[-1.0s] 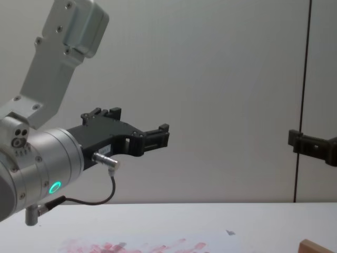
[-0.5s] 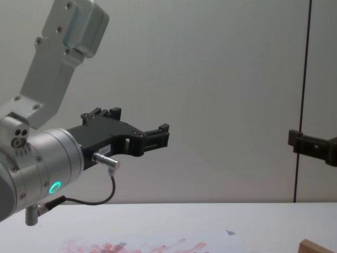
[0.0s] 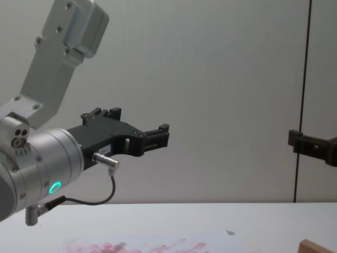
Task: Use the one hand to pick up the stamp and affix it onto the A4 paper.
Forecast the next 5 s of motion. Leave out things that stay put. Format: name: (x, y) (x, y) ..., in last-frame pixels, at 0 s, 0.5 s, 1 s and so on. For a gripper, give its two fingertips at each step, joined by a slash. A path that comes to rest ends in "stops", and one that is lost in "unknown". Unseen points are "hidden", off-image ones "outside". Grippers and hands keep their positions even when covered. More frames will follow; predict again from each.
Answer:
wooden stamp: (317, 250) (317, 250) (317, 250) (317, 250) (317, 250) (317, 250) (317, 250) (316, 250) (314, 249) (296, 229) (250, 204)
right gripper: (292, 137)/(336, 125) (292, 137)/(336, 125) (311, 161)/(336, 148) (331, 212)/(336, 199) (284, 252)/(325, 240) outside (299, 252)/(332, 250) (304, 252)/(329, 251) (307, 252)/(324, 252) (286, 236)/(304, 233) (239, 212)/(258, 206)

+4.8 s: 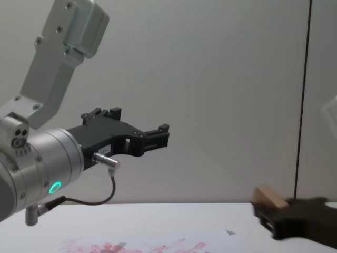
wooden stamp: (270, 202) (221, 206) (207, 234) (198, 252) (200, 239) (233, 208) (297, 197) (328, 212) (328, 228) (329, 244) (327, 247)
right gripper: (258, 211)/(277, 204) (210, 215)/(229, 208) outside outside outside (223, 218)/(239, 213) (285, 206)/(303, 202) (316, 216)/(336, 210) outside outside outside

